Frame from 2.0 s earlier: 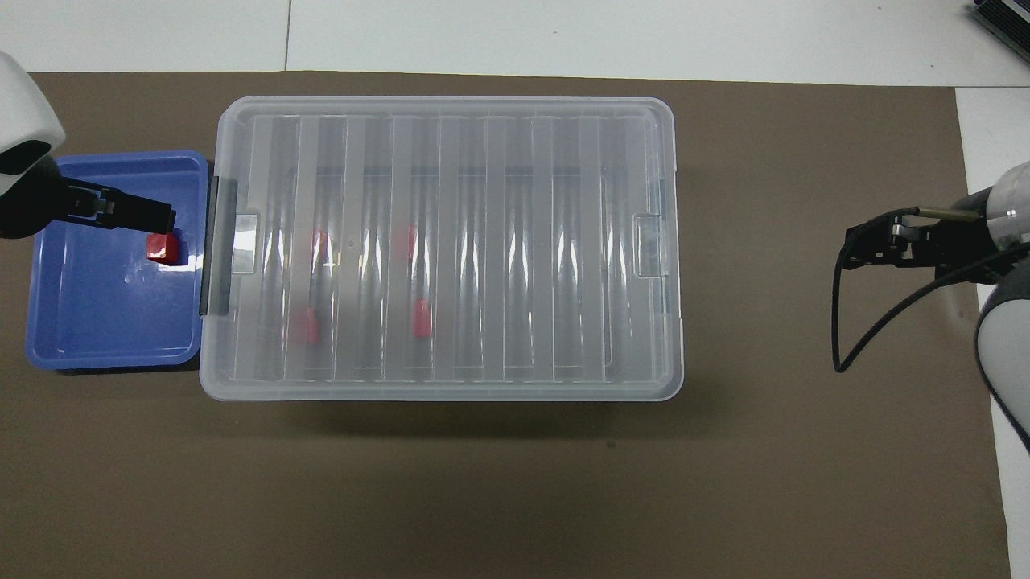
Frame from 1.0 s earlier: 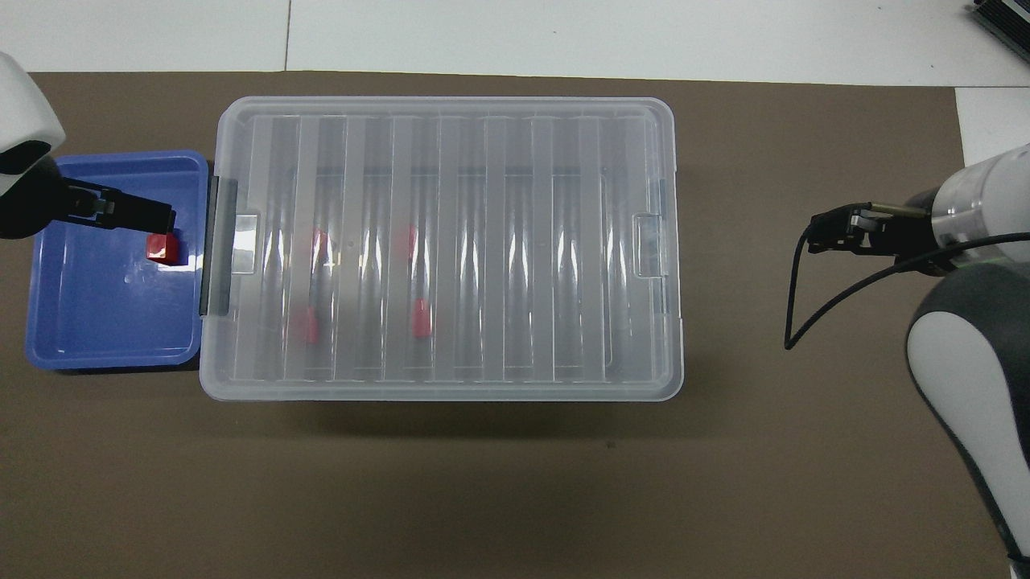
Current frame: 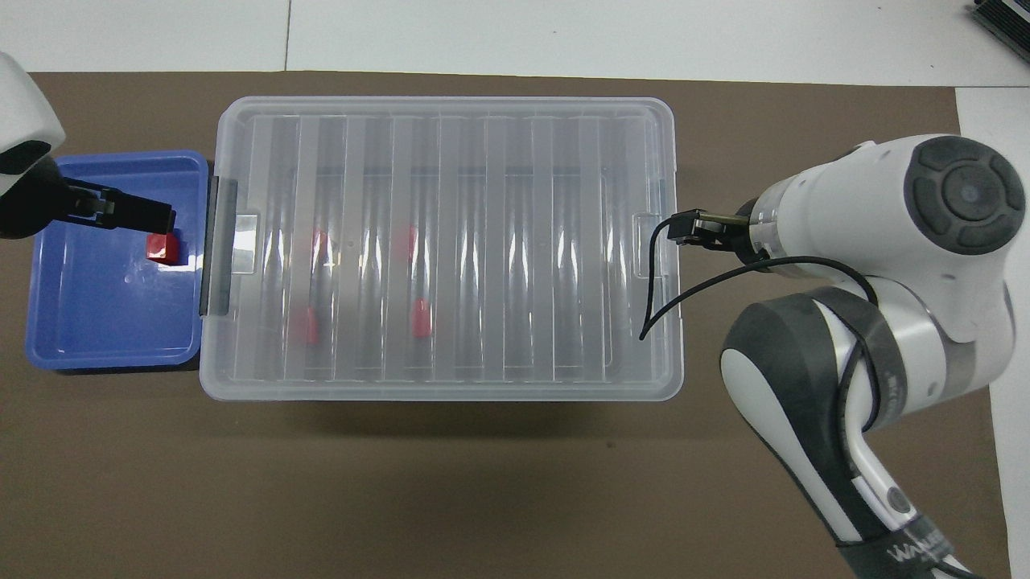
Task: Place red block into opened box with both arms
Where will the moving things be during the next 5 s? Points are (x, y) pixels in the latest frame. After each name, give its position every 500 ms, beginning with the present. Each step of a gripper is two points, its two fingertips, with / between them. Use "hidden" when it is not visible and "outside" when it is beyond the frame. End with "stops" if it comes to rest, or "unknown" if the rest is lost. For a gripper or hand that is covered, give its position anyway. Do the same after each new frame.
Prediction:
clear ribbed plastic lid: (444, 248) (444, 248) (444, 248) (444, 248) (468, 248) (510, 248) (544, 248) (581, 248) (611, 249) (624, 249) (627, 249)
robot's left gripper: (162, 218)/(75, 202) (162, 218)/(75, 202) (162, 218)/(75, 202) (162, 218)/(75, 202) (162, 218)/(75, 202) (162, 218)/(75, 202) (162, 218)/(75, 202) (164, 225)/(77, 210) (164, 228)/(77, 213) (128, 240)/(39, 230) (121, 214)/(44, 213)
robot's right gripper: (755, 252)/(685, 238) (720, 253)/(653, 240) (724, 260)/(657, 256) (732, 270)/(665, 270) (756, 274)/(688, 277) (794, 270)/(726, 276) (826, 264)/(759, 275) (865, 258)/(800, 277) (889, 257)/(826, 280) (900, 258)/(837, 282) (903, 259)/(840, 282)

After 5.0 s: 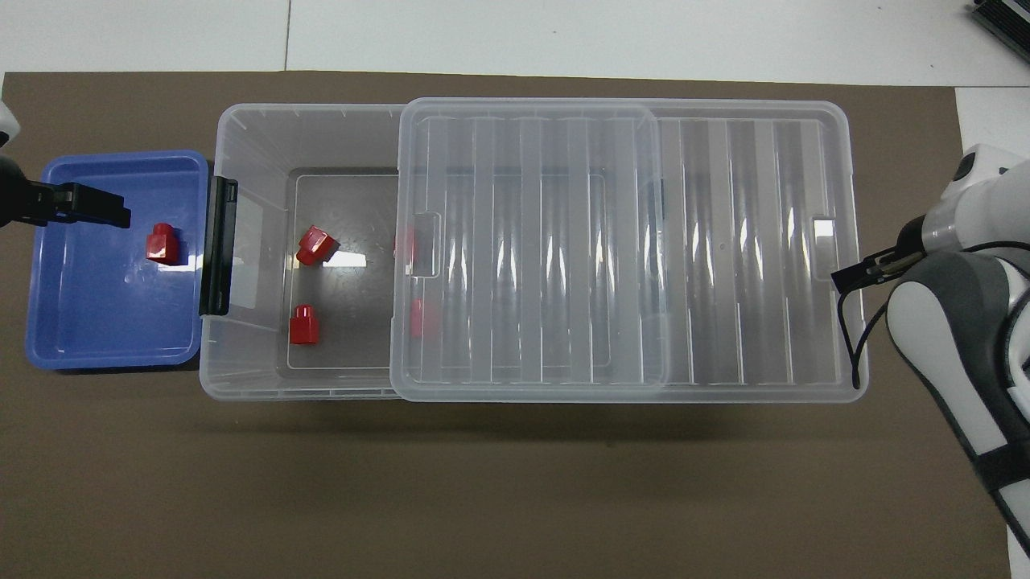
red block: (163, 244) (163, 244) (163, 244) (163, 244) (163, 244) (163, 244) (159, 244) (111, 236) (152, 230) (270, 215) (319, 254)
robot's left gripper: (124, 210)/(48, 209) (113, 202)/(45, 207) (170, 227)/(113, 231) (175, 235)/(119, 239) (176, 240)/(123, 242) (172, 240)/(134, 241) (165, 241)/(144, 242) (101, 225)/(76, 225) (190, 215)/(162, 223) (283, 192)/(259, 201) (321, 241)/(300, 249)
robot's right gripper: (904, 258)/(841, 281) (917, 253)/(845, 269) (889, 252)/(810, 248) (921, 238)/(835, 230) (950, 249)/(862, 237) (946, 271)/(859, 259) stops

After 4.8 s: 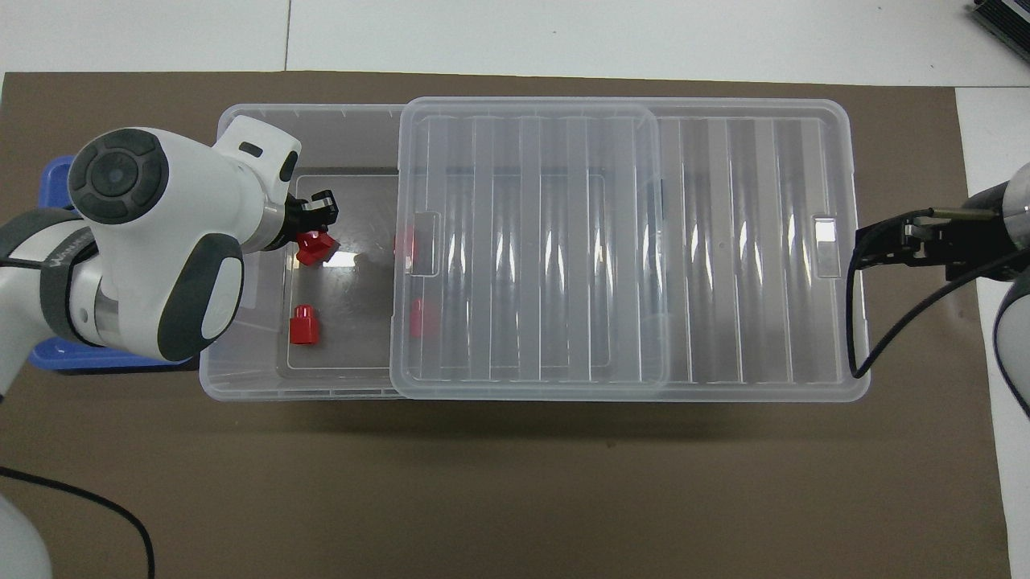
clear ribbed plastic lid: (628, 249) (628, 249) (628, 249) (628, 249) (628, 249) (628, 249) (628, 249) (628, 249) (617, 249) (591, 249) (531, 249)
red block: (312, 244) (333, 272) (345, 289) stops
robot's left gripper: (317, 223)/(295, 232) (341, 268)/(320, 275) (350, 281)/(330, 288) (354, 283)/(335, 288) (369, 284)/(317, 297) (338, 260)/(276, 276) (203, 243)/(119, 252) (108, 246)/(17, 256) (65, 261)/outside (58, 251)/outside (55, 247)/outside
robot's right gripper: (946, 271)/(859, 261) (945, 271)/(859, 261) (945, 272)/(858, 261) (945, 272)/(858, 262) (955, 263)/(873, 251) (947, 251)/(931, 248) (928, 239)/(927, 239) (905, 241)/(905, 241) (862, 245)/(862, 245) (816, 252)/(815, 252) (751, 269)/(750, 269)

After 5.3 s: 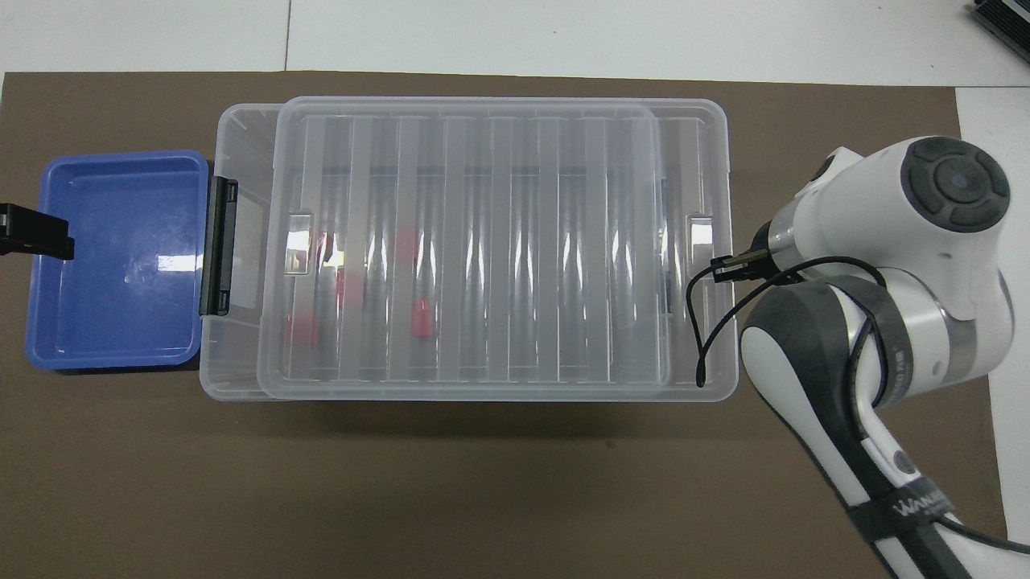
clear ribbed plastic lid: (499, 249) (465, 249) (453, 249) stops
robot's right gripper: (721, 280)/(720, 280) (704, 286)/(704, 286) (693, 288)/(692, 288) (689, 286)/(689, 286) (742, 283)/(741, 284) (837, 276)/(796, 277) (929, 274)/(847, 271) (925, 271)/(834, 263) (934, 260)/(842, 250) (936, 271)/(844, 262) (952, 283)/(859, 275)

